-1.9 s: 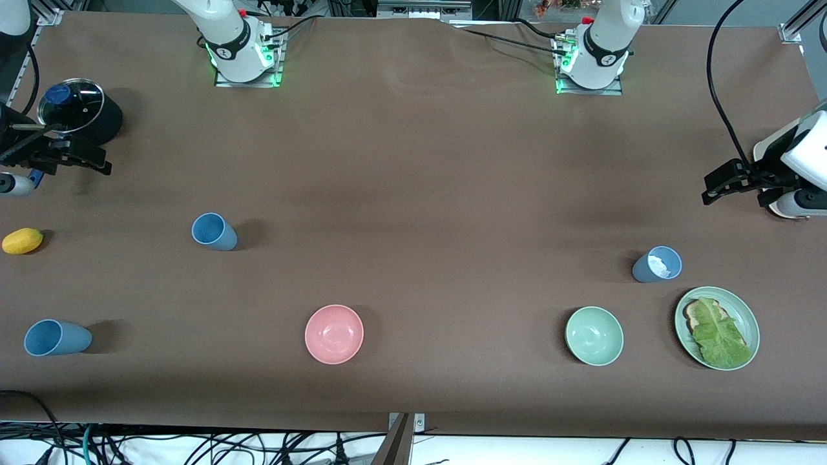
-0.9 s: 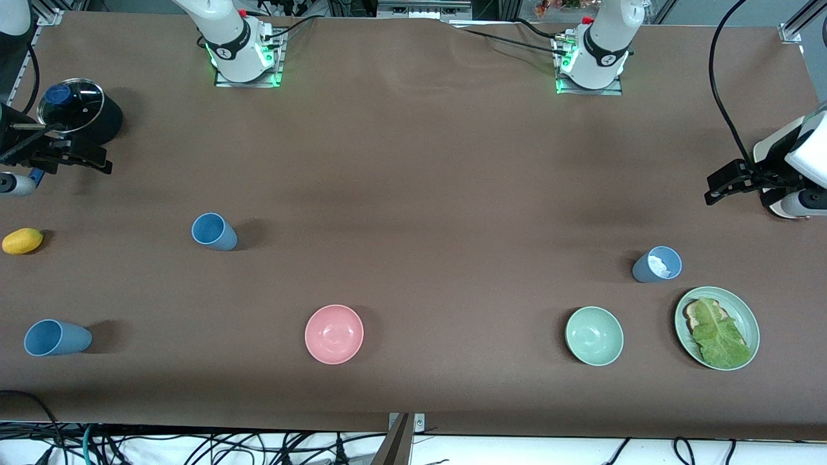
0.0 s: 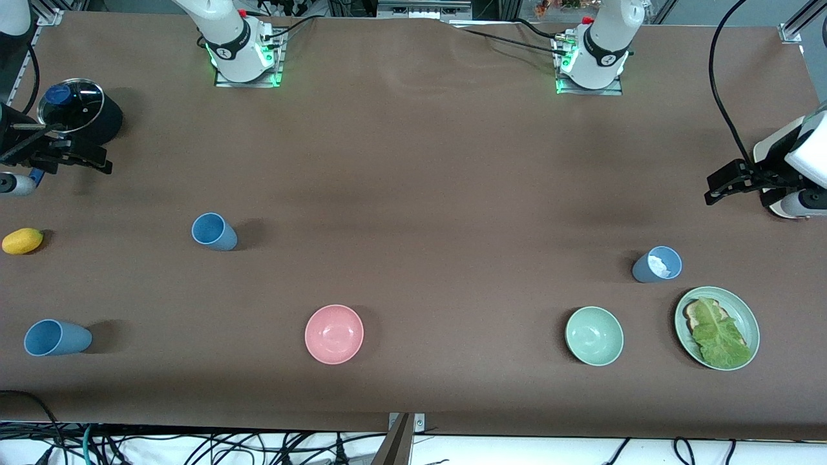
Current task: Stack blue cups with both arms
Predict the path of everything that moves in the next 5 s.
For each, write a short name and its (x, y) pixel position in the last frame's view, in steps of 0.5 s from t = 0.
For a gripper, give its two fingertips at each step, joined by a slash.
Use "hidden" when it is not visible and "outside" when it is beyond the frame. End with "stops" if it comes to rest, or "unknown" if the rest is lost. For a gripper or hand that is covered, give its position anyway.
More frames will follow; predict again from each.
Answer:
blue cup with white contents: (658, 265) (658, 265) (658, 265) (658, 265) (658, 265) (658, 265) (658, 265) (658, 265) (652, 265) (630, 267) (609, 268)
robot's left gripper: (709, 199)/(761, 201) (709, 199)/(761, 201) (709, 199)/(761, 201) (709, 199)/(761, 201) (709, 199)/(761, 201) (714, 217)/(762, 215) (685, 256)/(725, 252) (680, 265)/(717, 260) (665, 265)/(701, 260) (672, 264)/(683, 262) (660, 272)/(660, 272)
robot's right gripper: (58, 169)/(108, 169) (58, 169)/(108, 169) (58, 169)/(108, 169) (58, 169)/(108, 169) (58, 169)/(108, 169) (58, 169)/(108, 169) (58, 169)/(108, 169) (61, 173)/(111, 173) (76, 181)/(123, 180) (93, 188)/(139, 185) (102, 197)/(149, 194)

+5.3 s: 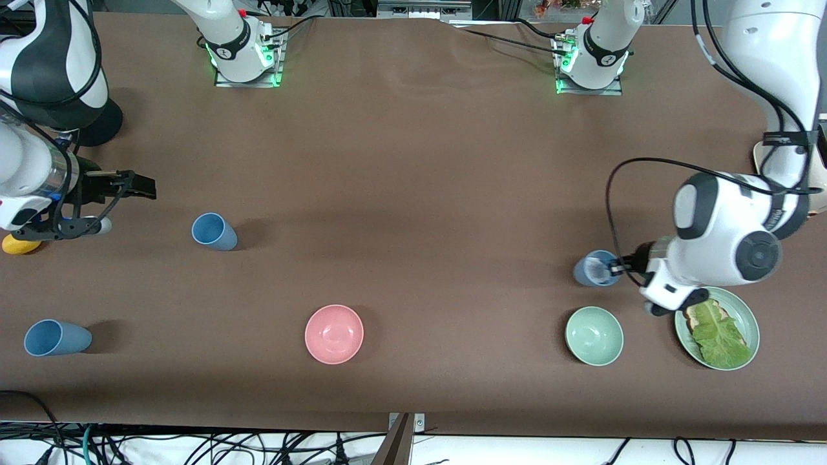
blue cup with white contents: (597, 269) (538, 255) (479, 241) (437, 231) stops
empty blue cup: (213, 231) (213, 231) (213, 231) (213, 231) (213, 231) (214, 231) (217, 229) (219, 228) (220, 227) (225, 228) (237, 231)
robot's left gripper: (612, 263)/(612, 263) (503, 229)/(504, 229) (445, 219)/(445, 219) (444, 226)/(454, 221) (473, 250)/(507, 234) (611, 282)/(647, 264) (688, 283)/(726, 269) (695, 278)/(735, 265) (707, 262)/(753, 257) (722, 259)/(769, 254) (723, 247)/(775, 241)
robot's right gripper: (107, 198)/(153, 195) (130, 216)/(172, 210) (147, 227)/(185, 222) (163, 242)/(198, 238) (173, 243)/(205, 239) (194, 242)/(209, 240) (194, 237)/(215, 235) (189, 228)/(214, 226) (195, 225)/(216, 223) (206, 226)/(207, 226) (212, 232)/(214, 232)

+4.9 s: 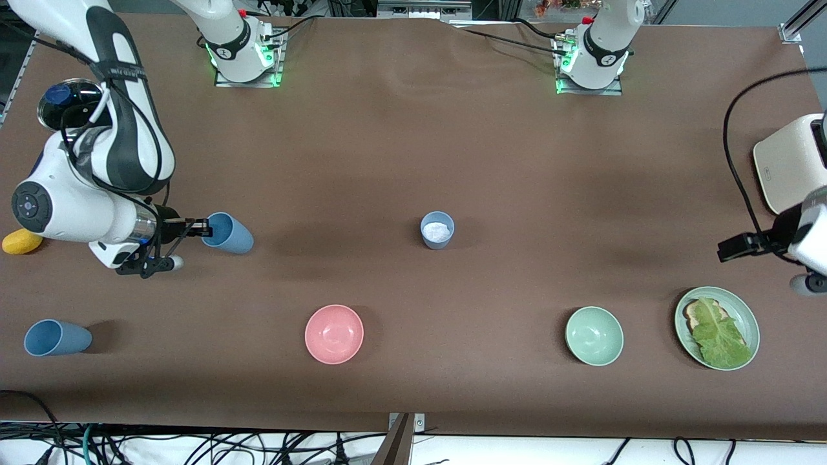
empty blue cup: (229, 232) (308, 216) (392, 202) (427, 204) (434, 212) (435, 216) (436, 220) stops
robot's left gripper: (723, 255)/(774, 249) (703, 214)/(754, 209) (717, 189)/(769, 198) (702, 191)/(753, 198) (699, 194)/(750, 197) (705, 193)/(756, 195) (701, 193)/(753, 194) (708, 191)/(761, 193) stops
robot's right gripper: (207, 232)/(209, 232) (284, 215)/(285, 216) (389, 187)/(391, 188) (411, 196)/(413, 197) (417, 204)/(419, 205) (420, 208)/(422, 208) (418, 207)/(423, 210) (406, 202)/(433, 215) (344, 210)/(382, 223) (201, 203)/(246, 211) (144, 188)/(190, 193)

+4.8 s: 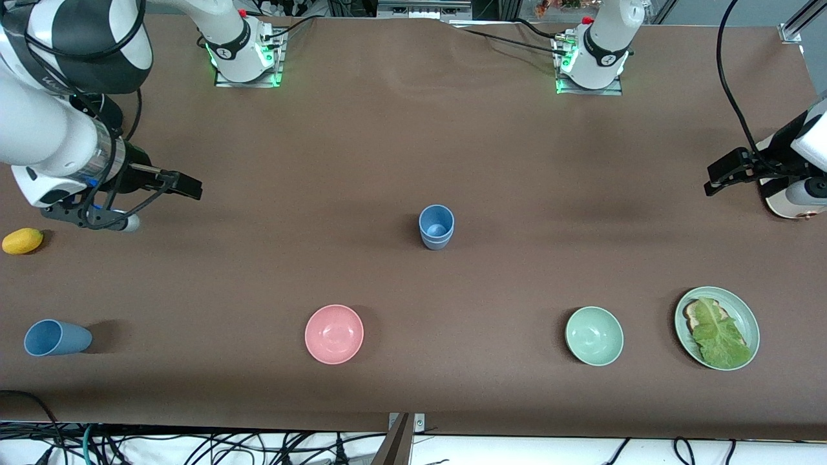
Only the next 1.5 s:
robot's right gripper: (151, 186)/(197, 194) (114, 188)/(161, 192) (78, 140)/(129, 145) (81, 145)/(132, 149)

